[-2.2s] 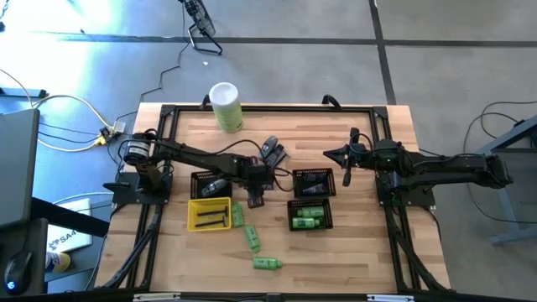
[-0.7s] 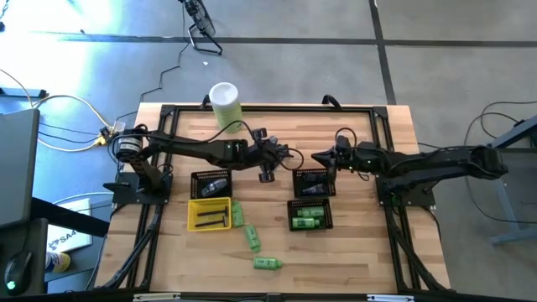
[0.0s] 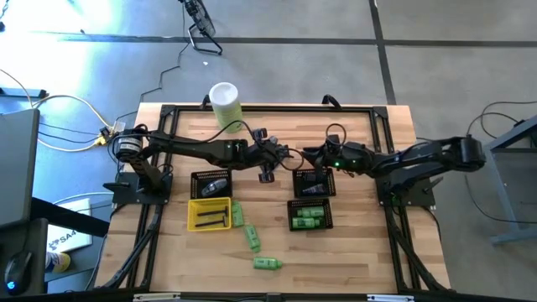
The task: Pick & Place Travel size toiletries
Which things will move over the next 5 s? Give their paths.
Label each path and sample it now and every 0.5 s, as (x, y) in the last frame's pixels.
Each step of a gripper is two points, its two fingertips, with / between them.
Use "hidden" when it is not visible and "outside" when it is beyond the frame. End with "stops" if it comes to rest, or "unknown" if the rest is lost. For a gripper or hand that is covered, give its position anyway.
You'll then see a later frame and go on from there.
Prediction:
robot's right gripper: (299, 152)/(302, 149) (294, 152)/(298, 147) (282, 158)/(285, 153) stops

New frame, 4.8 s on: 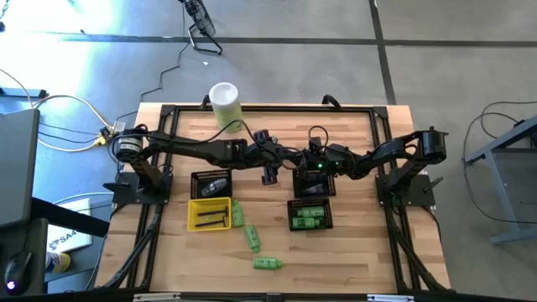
dark blue toiletry tube: (280, 156) (279, 155) (280, 157) (282, 160) (293, 168) (309, 177) (314, 181) stops
robot's left gripper: (280, 147)/(282, 163) (274, 149)/(278, 165) (256, 146)/(260, 162) (239, 146)/(244, 161) (234, 146)/(239, 161) stops
robot's right gripper: (283, 154)/(283, 154) (283, 154)/(283, 154) (283, 156)/(283, 156) (288, 160)/(289, 159) (305, 168)/(305, 168) (320, 177)/(320, 177) (320, 182)/(320, 181) stops

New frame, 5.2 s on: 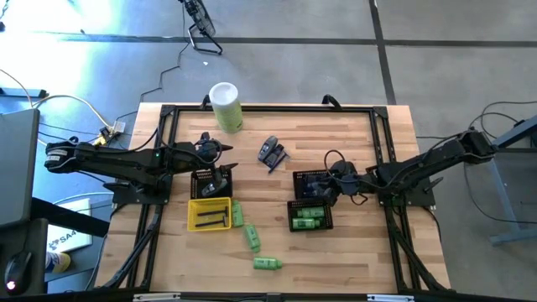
robot's right gripper: (318, 184)/(320, 182) (318, 187)/(320, 184) (313, 169)/(314, 165) (312, 151)/(314, 147) (315, 135)/(317, 131) (313, 140)/(314, 136) (313, 140)/(314, 136) (313, 135)/(315, 131) (313, 141)/(315, 137) (313, 140)/(315, 137) (315, 133)/(318, 129)

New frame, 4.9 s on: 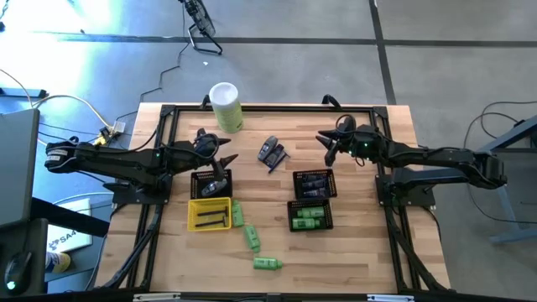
robot's left gripper: (231, 140)/(238, 154) (230, 133)/(237, 146) (228, 127)/(236, 139) (238, 127)/(246, 138) (246, 125)/(255, 135) (252, 126)/(262, 136) (260, 126)/(270, 136) (264, 127)/(274, 137) (266, 126)/(276, 136) (266, 127)/(276, 137) (264, 135)/(274, 143)
robot's right gripper: (315, 136)/(317, 132) (314, 131)/(317, 127) (315, 125)/(318, 121) (315, 124)/(316, 120) (321, 115)/(322, 114) stops

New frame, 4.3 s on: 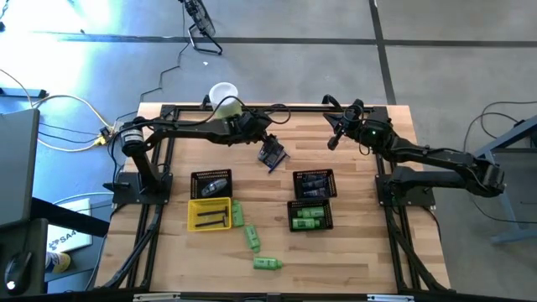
dark gray toiletry bottle: (268, 148) (267, 148) (266, 148) (265, 148) (264, 148) (263, 148) (263, 148) (263, 148) (258, 147) (248, 145) (232, 151)
robot's left gripper: (266, 126)/(276, 136) (266, 131)/(275, 139) (265, 137)/(274, 145) (262, 142)/(271, 150) (262, 144)/(271, 152) (263, 144)/(270, 151) (263, 144)/(270, 151) (263, 145)/(270, 151) (264, 143)/(271, 149) (249, 141)/(256, 149) (233, 144)/(240, 154)

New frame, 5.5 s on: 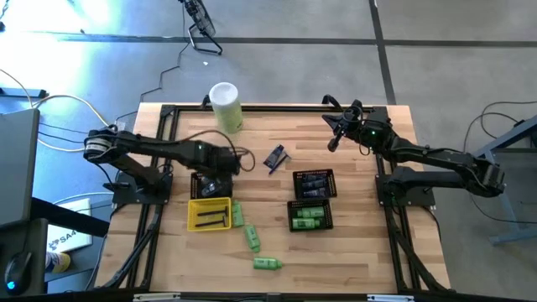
dark gray toiletry bottle: (214, 172) hidden hidden hidden hidden hidden (208, 182) stops
robot's left gripper: (215, 166)/(222, 175) (204, 176)/(211, 185) (203, 177)/(211, 186) (202, 179)/(210, 188) (202, 178)/(211, 189) (213, 172)/(222, 185) (228, 165)/(233, 173) (247, 150)/(250, 154) (253, 136)/(256, 140) (257, 133)/(260, 136) (259, 132)/(262, 135)

